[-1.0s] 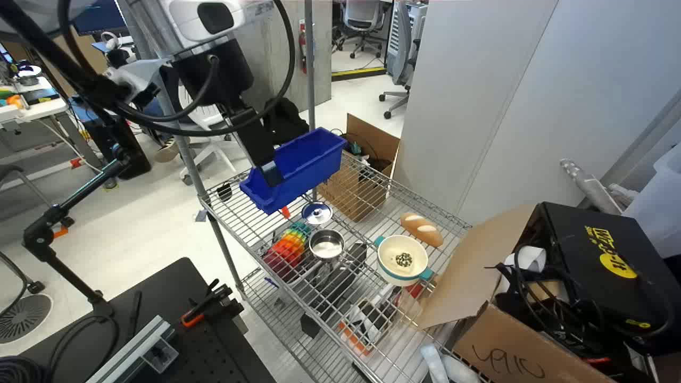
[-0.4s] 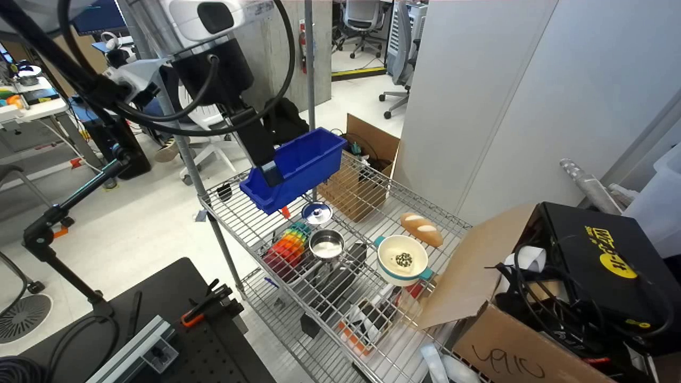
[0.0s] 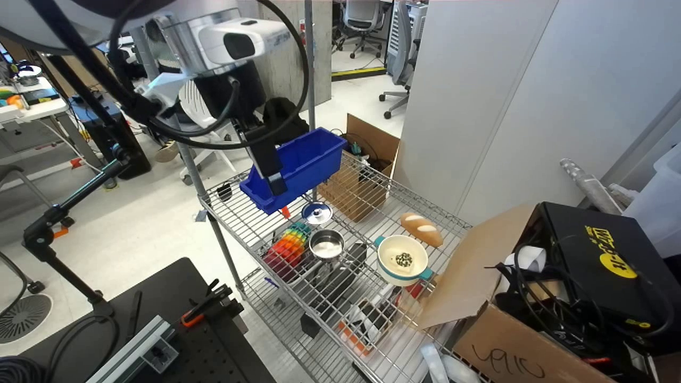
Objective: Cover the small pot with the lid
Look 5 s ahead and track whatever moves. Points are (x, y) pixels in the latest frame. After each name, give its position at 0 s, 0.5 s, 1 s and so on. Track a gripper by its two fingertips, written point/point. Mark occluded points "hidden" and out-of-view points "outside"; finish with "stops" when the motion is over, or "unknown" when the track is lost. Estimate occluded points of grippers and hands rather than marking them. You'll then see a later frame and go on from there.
small round metal lid: (316, 213) (316, 213) (316, 213) (316, 213) (316, 213) (316, 213) (316, 213) (317, 214) (320, 214) (333, 202) (335, 212)
gripper: (283, 191)/(268, 170) (313, 204)/(300, 180) (327, 205)/(318, 183) (327, 207)/(322, 186) (327, 214)/(321, 194) (322, 217)/(317, 197) (321, 221)/(316, 202) (319, 218)/(317, 209) (322, 215)/(320, 210) (335, 194)/(334, 190) (339, 216)/(338, 211)

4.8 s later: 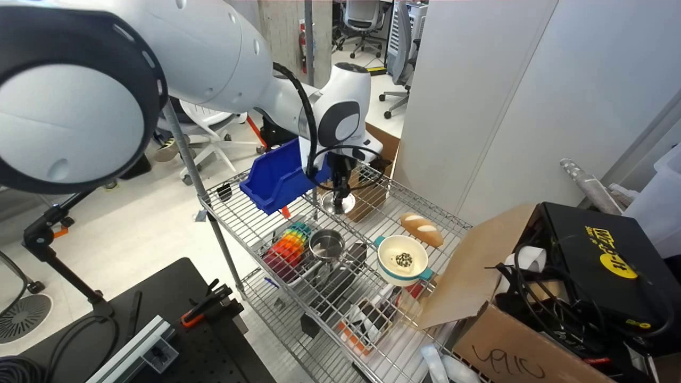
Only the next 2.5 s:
small round metal lid: (337, 202) (332, 227) (328, 248) (326, 246) stops
gripper: (339, 203)/(337, 198) (336, 236)/(335, 231) (330, 250)/(329, 245) (330, 249)/(329, 243) (326, 244)/(325, 239) (328, 244)/(325, 233)

